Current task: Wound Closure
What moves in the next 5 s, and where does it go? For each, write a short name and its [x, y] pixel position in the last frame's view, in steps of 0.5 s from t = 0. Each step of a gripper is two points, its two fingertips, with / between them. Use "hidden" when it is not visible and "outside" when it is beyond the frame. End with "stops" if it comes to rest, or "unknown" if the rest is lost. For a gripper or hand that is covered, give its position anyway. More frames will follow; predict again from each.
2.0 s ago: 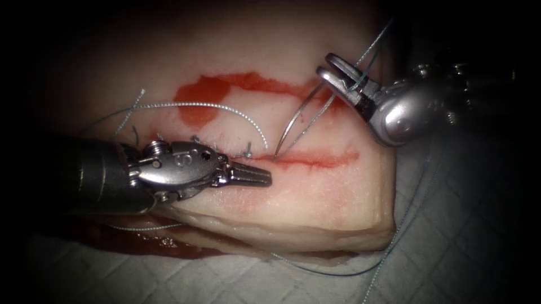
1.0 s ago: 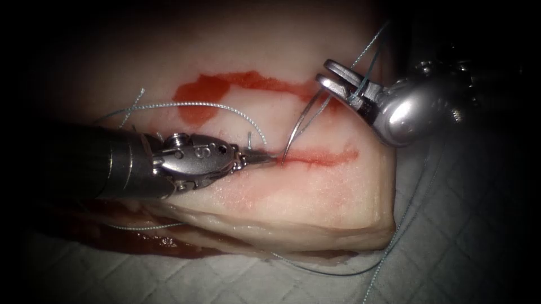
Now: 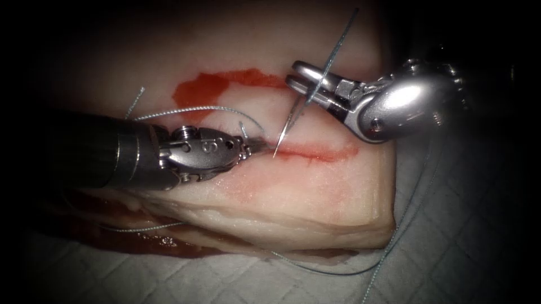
curved suture needle: [298, 106] [292, 105] [286, 103] [284, 108] [274, 113] [278, 113] [281, 113] [269, 117] [267, 122] [267, 114] [266, 110]
left gripper: [267, 143]/[267, 149] [269, 147]/[266, 151] [270, 150]/[265, 153] [256, 159]/[250, 161] [257, 159]/[251, 161] [256, 163]/[251, 164] [254, 166]/[248, 167] stops
right gripper: [295, 65]/[287, 79] [285, 61]/[279, 76] [276, 57]/[271, 72] [268, 63]/[266, 78] [258, 72]/[256, 87] [260, 71]/[258, 86] [263, 71]/[260, 85] [252, 80]/[250, 95] [251, 83]/[249, 97] [253, 74]/[250, 89] [252, 70]/[249, 85]

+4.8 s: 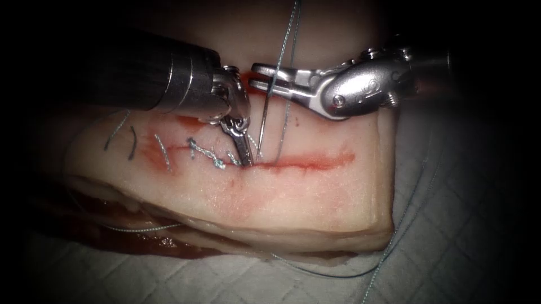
curved suture needle: [267, 107] [265, 113] [264, 119] [264, 125] [266, 125] [268, 122] stops
left gripper: [252, 165]/[246, 166] [252, 166]/[246, 168] [251, 168]/[245, 170] [252, 169]/[247, 171] [255, 152]/[250, 155] [248, 149]/[242, 152] [237, 181]/[233, 187] [241, 195]/[238, 203] [254, 190]/[251, 197] [255, 193]/[253, 200] [257, 198]/[254, 204]
right gripper: [253, 67]/[250, 82] [251, 74]/[248, 89] [249, 82]/[246, 96] [247, 90]/[245, 104] [248, 89]/[247, 103] [251, 83]/[249, 97] [256, 77]/[252, 92] [259, 75]/[255, 89] [261, 73]/[257, 88] [262, 72]/[258, 87] [265, 70]/[259, 84]

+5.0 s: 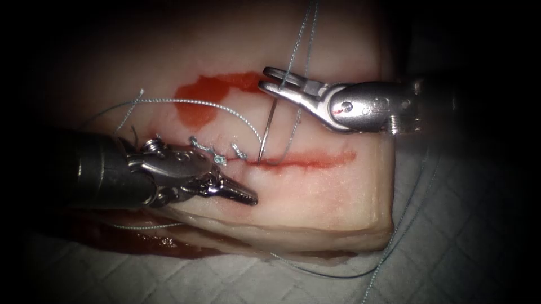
curved suture needle: [270, 121] [268, 124] [266, 126] [270, 116] [273, 106] [270, 112] [270, 116] [268, 121] [268, 125] [275, 118] [277, 121]
left gripper: [257, 198]/[254, 204] [258, 200]/[255, 208] [258, 201]/[255, 209] [259, 201]/[256, 208] [260, 200]/[257, 207] [260, 200]/[257, 207] [260, 200]/[257, 207] [260, 200]/[257, 208] [250, 200]/[246, 214] [208, 191]/[192, 236] [208, 169]/[178, 231]
right gripper: [265, 70]/[259, 84] [264, 70]/[259, 84] [264, 71]/[258, 84] [268, 60]/[262, 73] [272, 49]/[265, 63] [269, 57]/[263, 69] [267, 61]/[261, 74] [265, 67]/[259, 80] [264, 74]/[259, 86] [273, 77]/[267, 86] [267, 94]/[263, 102]

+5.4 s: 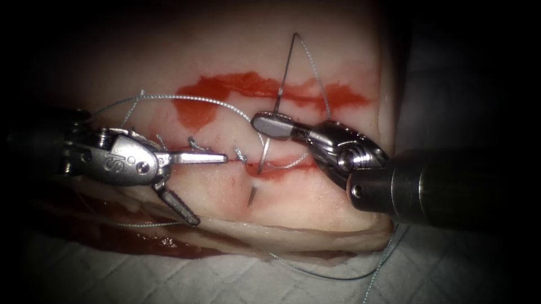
curved suture needle: [273, 124] [269, 131] [264, 136] [253, 144] [216, 145] [157, 114] [115, 74] hidden hidden hidden [51, 68]
blue-green suture thread: [243, 165] [242, 165] [241, 167] [240, 171] [237, 182] [233, 183] [228, 187] [222, 188] [202, 205] [203, 213] [211, 220]
left gripper: [227, 158]/[198, 223] [258, 176]/[242, 211] [269, 182]/[261, 199] [260, 177]/[257, 191] [231, 135]/[234, 143] [163, 73]/[171, 84] [113, 26]/[123, 34] outside outside outside outside
right gripper: [255, 116]/[251, 122] [252, 124]/[248, 129] [254, 120]/[246, 133] [262, 104]/[245, 138] [272, 78]/[252, 116] [243, 125]/[237, 138] [218, 215]/[219, 222] [246, 281]/[247, 289] outside outside [299, 180]/[295, 212]

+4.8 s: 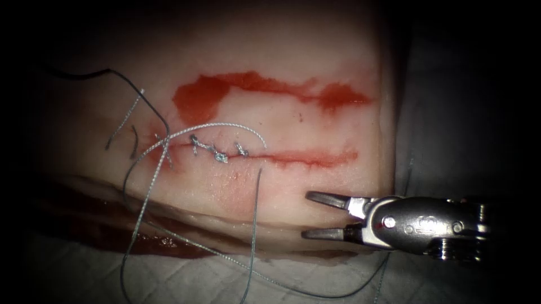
curved suture needle: [51, 66] [51, 70] [53, 73] [55, 75] [56, 77] [56, 78] [56, 79] [57, 80] [57, 81] stops
blue-green suture thread: [211, 220] [211, 220] [211, 220] [213, 220] [230, 218] [261, 207] [264, 210] [256, 219] [256, 221] [266, 229] [266, 229]
right gripper: [306, 195]/[302, 235] [288, 157]/[285, 177] [275, 158]/[273, 182] [252, 168]/[251, 180] [298, 167]/[297, 175] [395, 112]/[392, 121] [405, 109]/[401, 123] [345, 151]/[336, 188] [320, 177]/[309, 227] [395, 193]/[391, 245] [391, 204]/[390, 247]

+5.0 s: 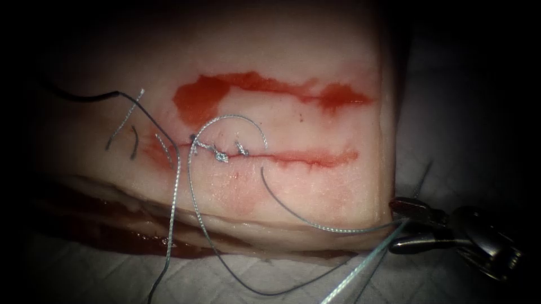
curved suture needle: [59, 84] [60, 85] [61, 86] [61, 87] [61, 87] [62, 89] [63, 90] [64, 93] [63, 96] stops
blue-green suture thread: [266, 229] [267, 229] [271, 229] [280, 228] [290, 227] [270, 204] [249, 180] [215, 196] stops
right gripper: [391, 204]/[390, 247] [322, 167]/[318, 202] [288, 143]/[283, 169] [306, 139]/[303, 157] [325, 136]/[323, 145] outside outside [334, 180]/[325, 242] [408, 241]/[414, 303] [385, 211]/[385, 264] [362, 180]/[356, 225]

